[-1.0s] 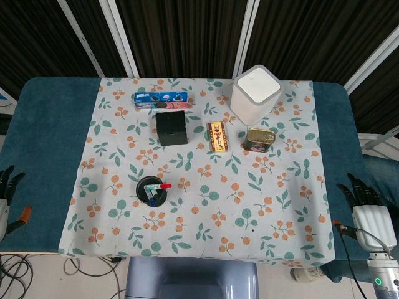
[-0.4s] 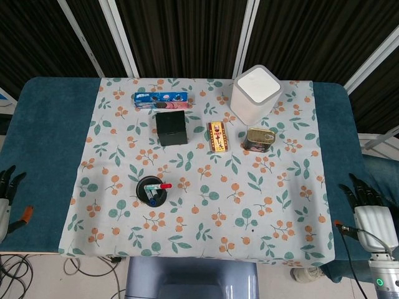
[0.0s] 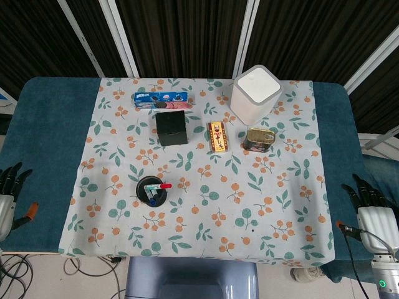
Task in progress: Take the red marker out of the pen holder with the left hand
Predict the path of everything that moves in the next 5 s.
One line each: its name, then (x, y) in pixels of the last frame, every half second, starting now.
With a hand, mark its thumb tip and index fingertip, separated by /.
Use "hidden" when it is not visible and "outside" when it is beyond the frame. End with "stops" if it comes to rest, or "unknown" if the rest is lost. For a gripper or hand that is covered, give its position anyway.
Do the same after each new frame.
red marker: (157, 187) (157, 187) (157, 187) (157, 187) (157, 187) (157, 187) (157, 187) (157, 186) (146, 175) (123, 163) (120, 160)
left robot hand: (36, 203)/(32, 170) (57, 199)/(59, 170) (99, 175)/(105, 151) (138, 175)/(145, 159) (156, 187)/(162, 173) (163, 191)/(167, 180) (162, 190)/(164, 183) (162, 187)/(164, 182) (147, 177)/(150, 170) (121, 164)/(123, 157) (119, 160)/(121, 154)

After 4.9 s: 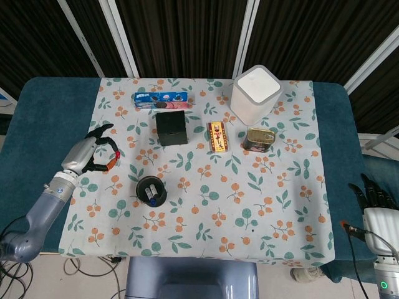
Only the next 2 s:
red marker: (117, 159) (132, 164) (155, 171) stops
left robot hand: (116, 159)/(118, 153) (130, 164)/(132, 158) (140, 171)/(143, 146) (116, 159)/(115, 121) (73, 199)/(72, 163)

